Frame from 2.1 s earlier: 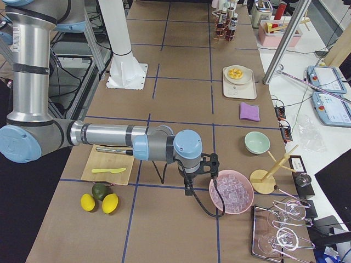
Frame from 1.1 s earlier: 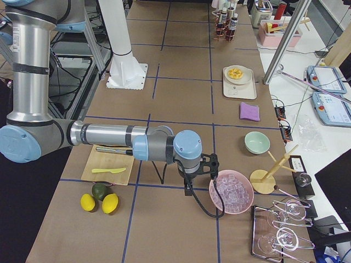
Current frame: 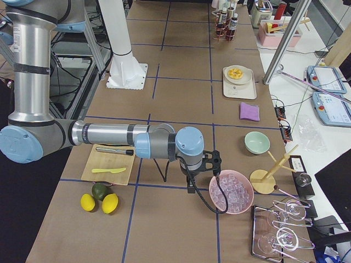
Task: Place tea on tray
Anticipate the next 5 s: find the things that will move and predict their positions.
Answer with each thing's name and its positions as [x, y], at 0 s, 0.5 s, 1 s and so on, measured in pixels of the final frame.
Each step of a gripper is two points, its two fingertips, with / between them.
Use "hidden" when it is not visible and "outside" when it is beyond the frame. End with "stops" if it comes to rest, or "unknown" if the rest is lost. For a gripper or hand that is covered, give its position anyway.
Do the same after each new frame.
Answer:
dark tea bottle with white cap: [222, 22] [222, 22] [222, 22] [222, 22] [222, 22] [222, 22] [222, 22] [222, 22] [222, 19] [223, 17] [221, 13]
robot's left gripper: outside outside [214, 2]/[214, 7] [219, 3]/[219, 8] [223, 6]/[223, 11] [224, 8]/[224, 13] [224, 9]/[223, 13] [224, 10]/[224, 13] [224, 10]/[224, 12] [225, 6]/[225, 8] [226, 2]/[226, 4]
robot's right gripper: [192, 168]/[192, 188] [196, 164]/[197, 185] stops

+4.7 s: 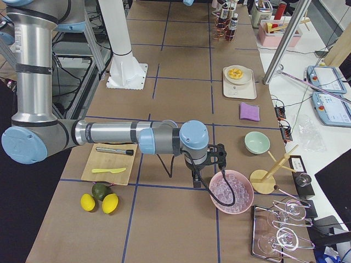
dark tea bottle with white cap: [223, 16] [220, 11] [218, 5] [214, 12] [209, 24] [205, 36] [201, 52] [198, 62] [198, 65] [198, 68] [198, 68]
robot's left gripper: [226, 5]/[225, 7] outside outside outside outside/[215, 0] [207, 24]/[207, 26] [202, 41]/[202, 43] [202, 49]/[202, 52] [202, 53]/[202, 55] [201, 52]/[202, 57] [199, 44]/[199, 51]
robot's right gripper: [196, 162]/[197, 183] [196, 163]/[197, 183] [196, 163]/[197, 183] [196, 163]/[196, 183] [196, 163]/[197, 183] [196, 162]/[197, 182] [196, 161]/[197, 182] [196, 161]/[197, 181] [196, 161]/[197, 182] [196, 161]/[197, 182] [198, 152]/[200, 172]

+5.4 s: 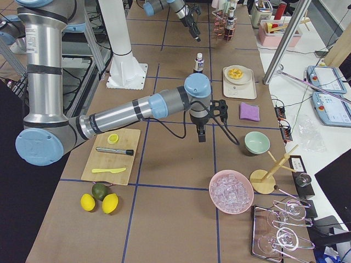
dark tea bottle with white cap: [198, 68] [198, 68] [198, 68] [198, 68] [198, 68] [198, 68] [198, 68] [199, 68] [201, 67] [205, 67] [222, 72]
robot's left gripper: [199, 35]/[199, 42] [198, 24]/[197, 31] [197, 16]/[195, 23] [196, 5]/[193, 12] outside/[192, 6] stops
robot's right gripper: [201, 123]/[202, 140] [210, 83]/[210, 97] [204, 57]/[204, 69] [197, 49]/[196, 58] [196, 49]/[195, 58] [199, 51]/[198, 59] [200, 53]/[200, 61] [200, 56]/[200, 61] [200, 56]/[200, 59] [207, 53]/[207, 56] [226, 56]/[226, 59]

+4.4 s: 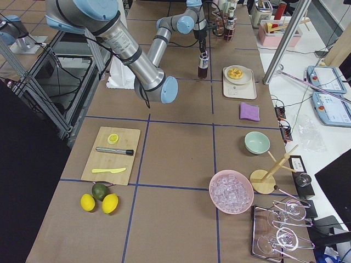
dark tea bottle with white cap: [203, 66] [220, 71] [237, 77] [239, 79] [242, 81] [244, 83] stops
robot's left gripper: outside/[192, 6] outside/[192, 5] outside/[192, 3] outside/[192, 3] outside/[192, 3] outside/[192, 3] outside/[193, 1] outside outside stops
robot's right gripper: [205, 53]/[205, 56] [223, 55]/[223, 58] [240, 62]/[240, 65] [246, 67]/[247, 70] [246, 67]/[247, 71] [247, 62]/[249, 71] [238, 57]/[240, 68] [217, 78]/[220, 90] [203, 115]/[208, 131] [188, 146]/[192, 164] [185, 166]/[186, 186]

